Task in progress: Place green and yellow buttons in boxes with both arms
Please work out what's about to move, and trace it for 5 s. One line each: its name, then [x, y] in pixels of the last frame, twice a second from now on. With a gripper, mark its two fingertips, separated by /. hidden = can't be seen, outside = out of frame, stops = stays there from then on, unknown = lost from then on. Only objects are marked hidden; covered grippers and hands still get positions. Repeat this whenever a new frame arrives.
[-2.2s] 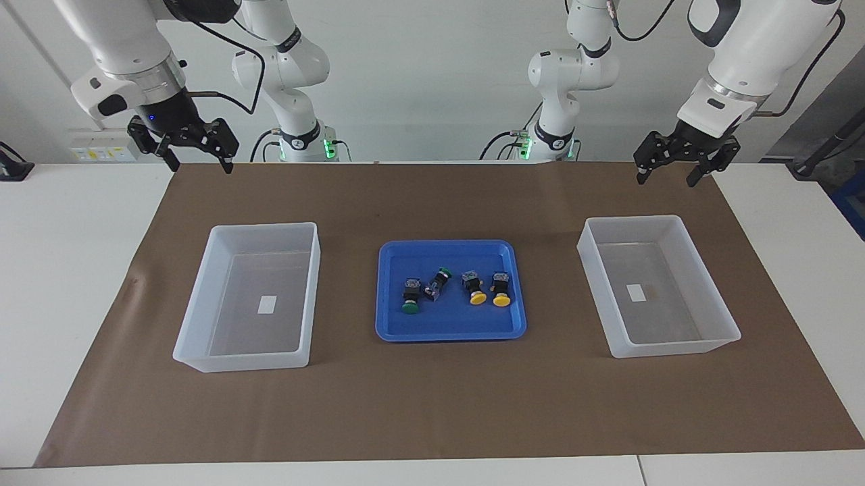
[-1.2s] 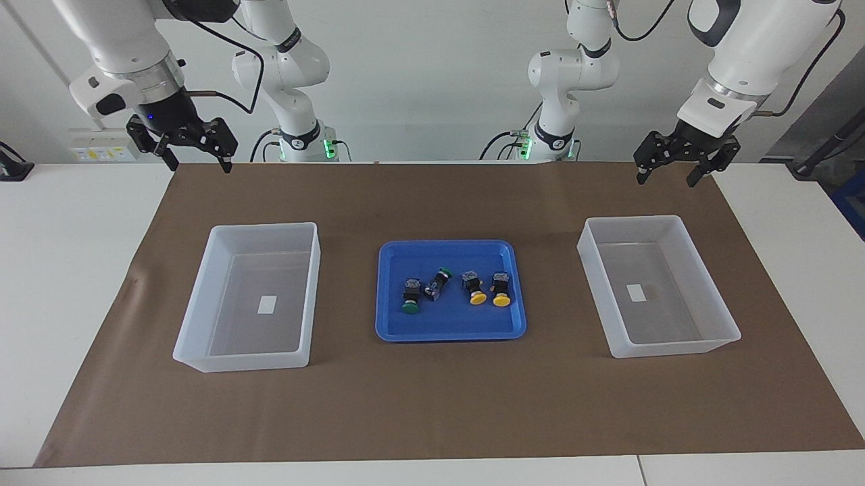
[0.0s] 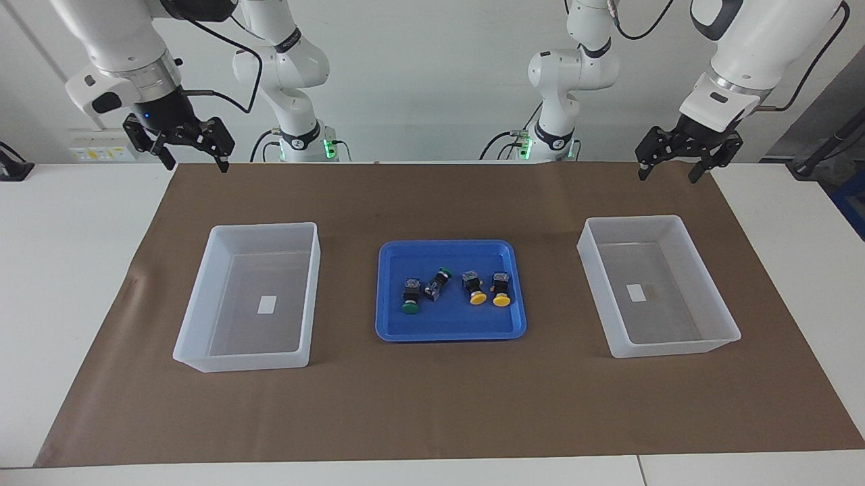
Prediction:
green push button: [411, 296] [411, 296] [411, 296] [411, 296] [411, 296] [411, 296] [411, 296] [408, 296] [347, 297] [286, 298] [251, 317]
robot's left gripper: [645, 176]/[692, 178] [645, 176]/[692, 178] [645, 176]/[692, 178] [644, 176]/[691, 178] [644, 176]/[691, 178] [638, 177]/[685, 179] [636, 184]/[684, 187] [636, 193]/[684, 196] [597, 220]/[643, 225] [543, 248]/[584, 252] [513, 264]/[552, 267]
robot's right gripper: [173, 166]/[223, 168] [180, 172]/[229, 175] [269, 225]/[313, 231] [369, 269]/[408, 277] [397, 290]/[435, 295] [397, 298]/[433, 307] [394, 289]/[428, 301] [402, 295]/[417, 301] [377, 290]/[393, 295] [277, 295]/[296, 297] [234, 317]/[252, 318]

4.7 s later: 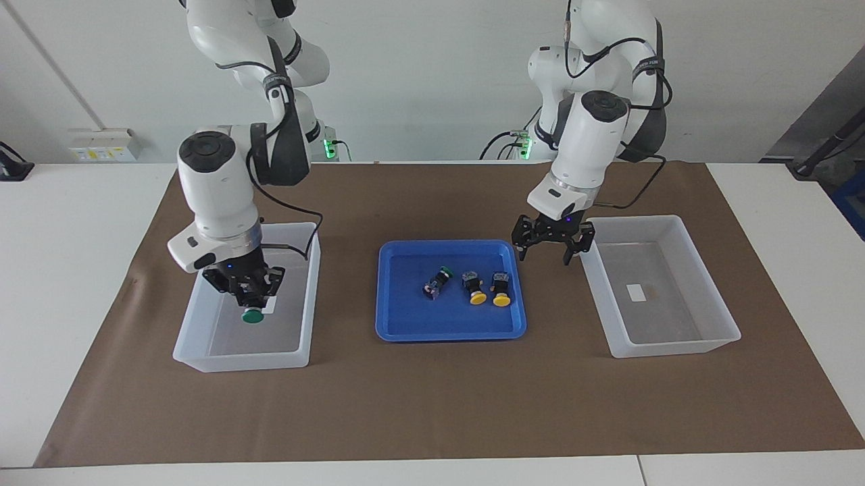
green push button: [253, 305] [250, 326] [253, 335] stops
green push button: [437, 283] [437, 283] [437, 283] [437, 283] [437, 283] [437, 283] [437, 283] [436, 281] [386, 271] [302, 271] [272, 281]
yellow push button: [500, 289] [500, 289] [500, 289] [500, 289] [500, 289] [515, 293] [595, 298] [655, 304] [662, 319] [655, 328] [647, 329]
robot's left gripper: [524, 259]/[565, 262] [503, 272]/[539, 274] [492, 284]/[516, 285] [485, 280]/[508, 280] [489, 280]/[504, 280] [500, 283]/[515, 282] [577, 285]/[593, 282] [649, 291]/[666, 290] [649, 306]/[665, 304] [641, 320]/[657, 319] [633, 319]/[665, 317]
robot's right gripper: [244, 302]/[263, 304] [242, 328]/[259, 329] [236, 335]/[267, 336] [234, 296]/[279, 296] [309, 276]/[350, 283] [389, 273]/[422, 287] [413, 275]/[444, 289] [426, 282]/[439, 288] [398, 276]/[410, 281] [287, 271]/[302, 272] [258, 284]/[272, 282]

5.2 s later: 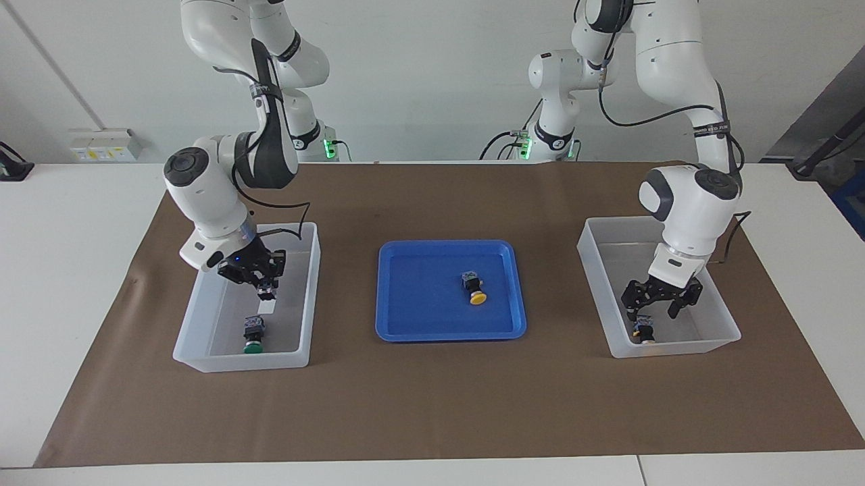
yellow push button: [474, 288] [474, 288] [474, 288] [474, 288] [474, 288] [494, 291] [588, 289] [675, 297] [689, 309] [683, 327] [669, 328]
robot's left gripper: [634, 319]/[672, 316] [620, 292]/[661, 291] [538, 284]/[577, 283] [468, 282]/[504, 280] [453, 286]/[481, 286] [474, 290]/[492, 288] [583, 285]/[601, 282] [662, 293]/[682, 290] [680, 312]/[699, 309] [671, 324]/[689, 322] [664, 328]/[700, 324]
robot's right gripper: [261, 288]/[275, 285] [256, 295]/[282, 290] [227, 283]/[270, 278] [195, 225]/[242, 230] [165, 172]/[215, 179] [157, 170]/[204, 178] [161, 171]/[209, 178] stops

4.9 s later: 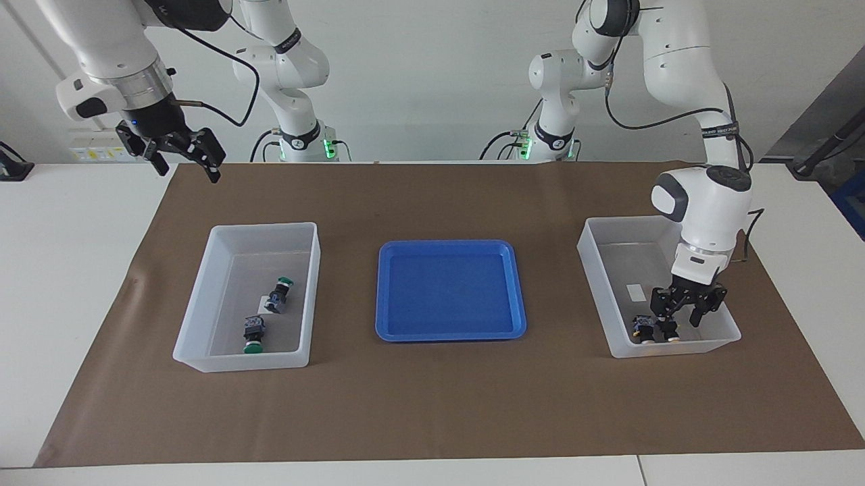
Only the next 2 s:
robot's left gripper: [666, 328]/[695, 325] [667, 320]/[707, 316] [627, 268]/[670, 269] [626, 215]/[672, 217] [657, 188]/[706, 190]

